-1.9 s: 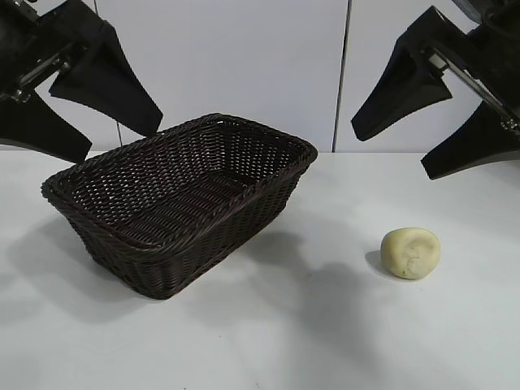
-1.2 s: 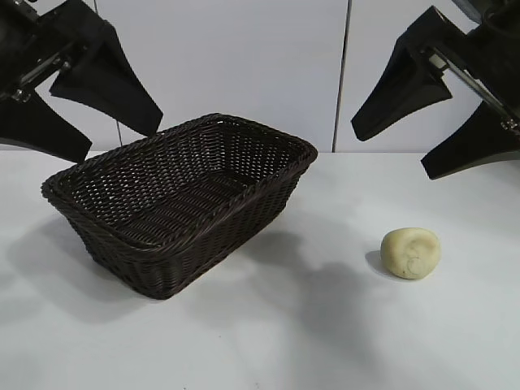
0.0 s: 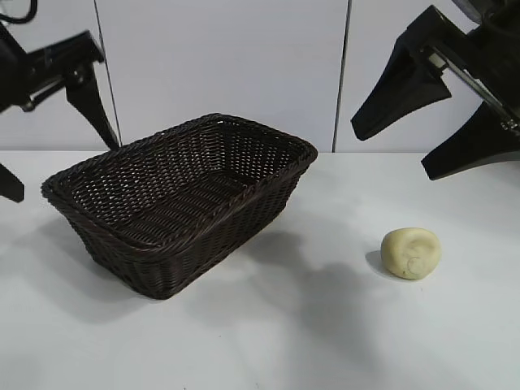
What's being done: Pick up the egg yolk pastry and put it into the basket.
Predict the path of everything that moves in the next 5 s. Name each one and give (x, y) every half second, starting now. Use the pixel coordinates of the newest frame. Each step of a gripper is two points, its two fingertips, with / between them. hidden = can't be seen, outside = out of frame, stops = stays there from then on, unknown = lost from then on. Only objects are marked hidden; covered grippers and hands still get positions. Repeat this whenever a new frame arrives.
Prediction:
dark brown wicker basket: (180, 203) (180, 203) (180, 203) (180, 203) (209, 202) (183, 166) (196, 204) (212, 226) (210, 239) (208, 244) (208, 245)
robot's left gripper: (42, 184)/(104, 154) (64, 254)/(122, 225) (77, 259)/(130, 226) (93, 259)/(115, 245) (110, 245)/(117, 240) (74, 182)/(81, 178) (84, 195)/(92, 193) (110, 219)/(117, 217) (109, 232)/(116, 231) (94, 226)/(137, 214) (59, 174)/(104, 168)

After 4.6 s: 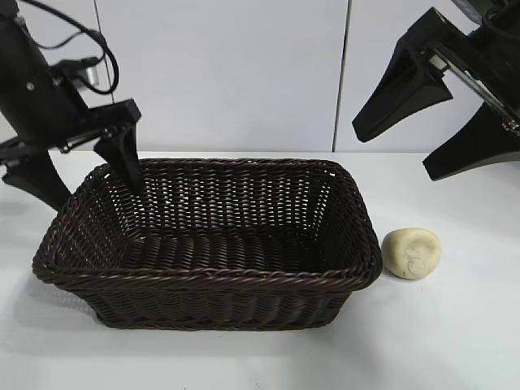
robot's left gripper: (92, 213)/(135, 201) (53, 161)/(98, 155) outside outside outside stops
robot's right gripper: (371, 143)/(417, 171) (371, 144)/(417, 171) (371, 144)/(417, 171) (371, 143)/(417, 171) (371, 144)/(417, 171) (371, 144)/(417, 171) (371, 144)/(417, 171) (379, 137)/(427, 164) (445, 153)/(500, 174) (424, 190)/(475, 211) (399, 240)/(446, 265)

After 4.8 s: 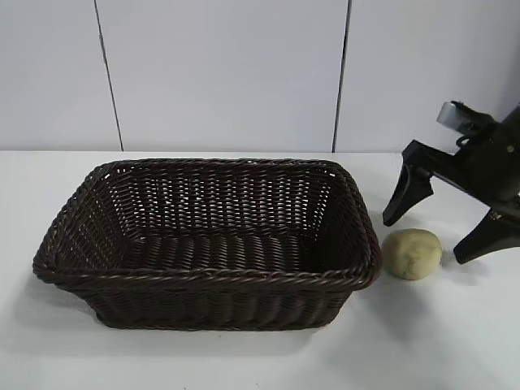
pale yellow egg yolk pastry: (410, 253) (413, 253) (423, 200) (404, 132) (284, 156) (260, 212) (259, 242) (260, 246) stops
robot's right gripper: (401, 230)/(449, 255) (415, 245)/(429, 253) (425, 200)/(427, 202) (438, 107)/(440, 108) (274, 145)/(276, 146) (259, 214)/(261, 215) (254, 220)/(263, 224) (228, 199)/(274, 224) (222, 127)/(271, 161) (333, 111)/(378, 137) (489, 128)/outside

